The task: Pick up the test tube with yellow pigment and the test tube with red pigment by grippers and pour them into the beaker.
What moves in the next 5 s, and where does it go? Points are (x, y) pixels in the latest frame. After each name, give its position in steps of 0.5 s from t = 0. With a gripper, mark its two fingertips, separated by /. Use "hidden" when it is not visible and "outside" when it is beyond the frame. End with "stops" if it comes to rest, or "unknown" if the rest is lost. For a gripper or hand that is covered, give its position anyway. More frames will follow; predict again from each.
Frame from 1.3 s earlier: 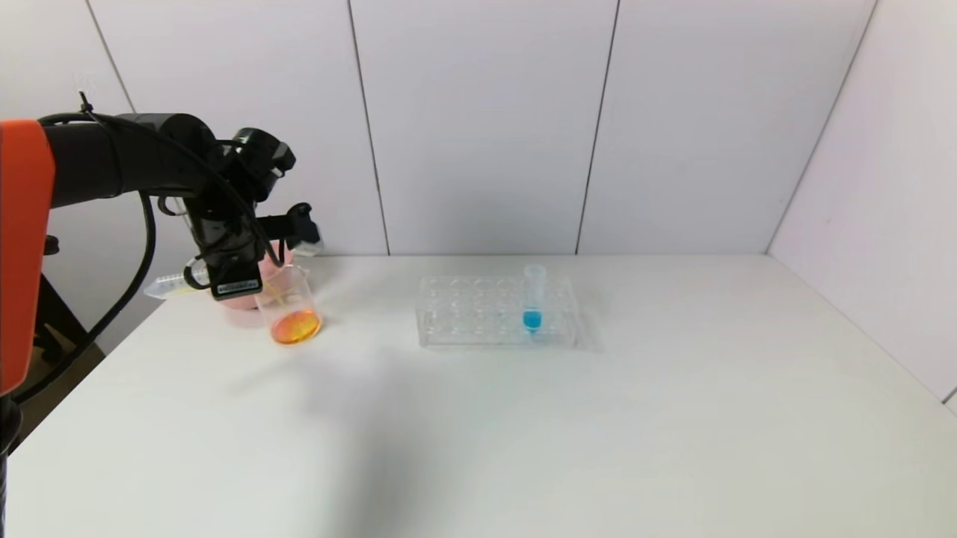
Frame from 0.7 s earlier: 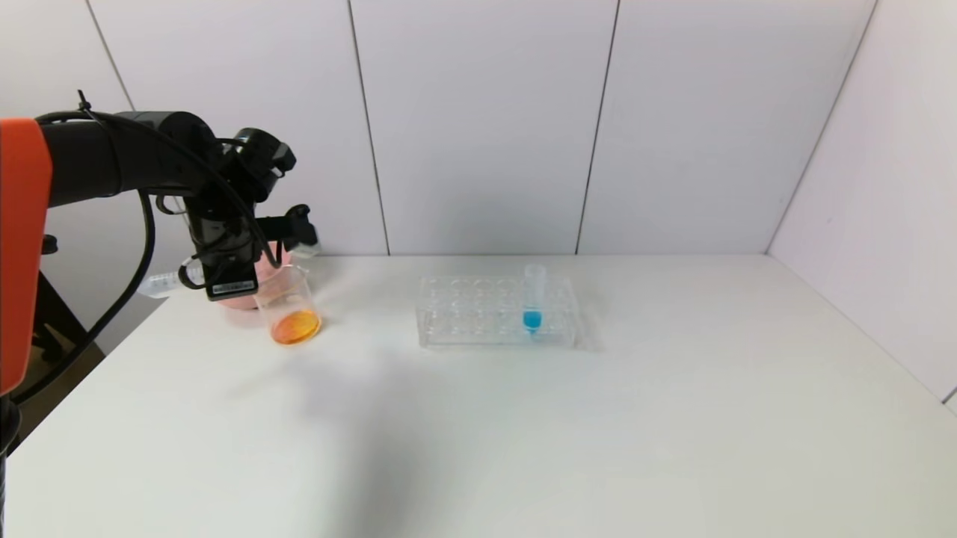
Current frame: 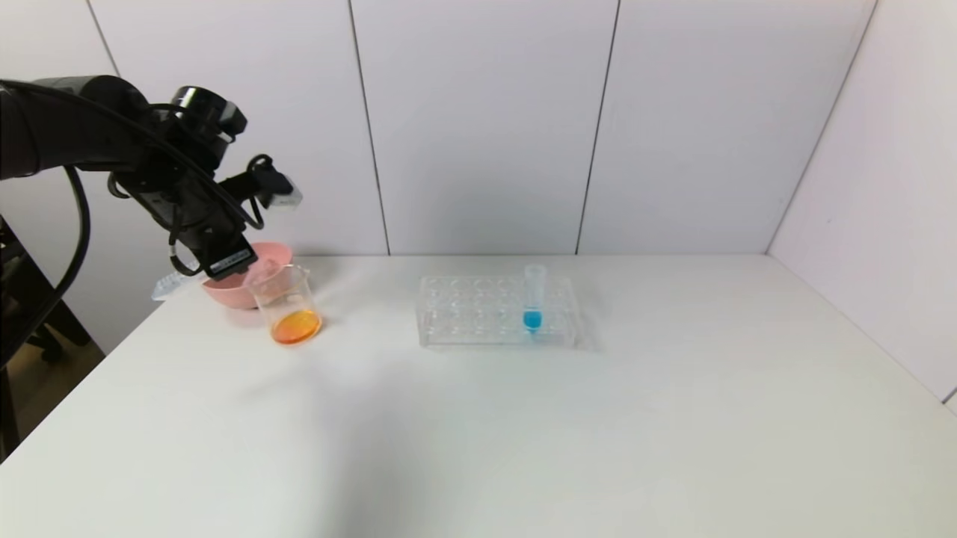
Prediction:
clear empty test tube: (200, 271) (209, 267) hidden hidden (243, 274) stops
robot's left gripper: (230, 253)/(238, 266) (221, 244)/(238, 248) (171, 202)/(191, 200) (202, 216)/(219, 212) (216, 221)/(234, 216) (191, 210)/(246, 197) (200, 195)/(269, 185) (149, 177)/(235, 186) outside/(98, 205) outside outside

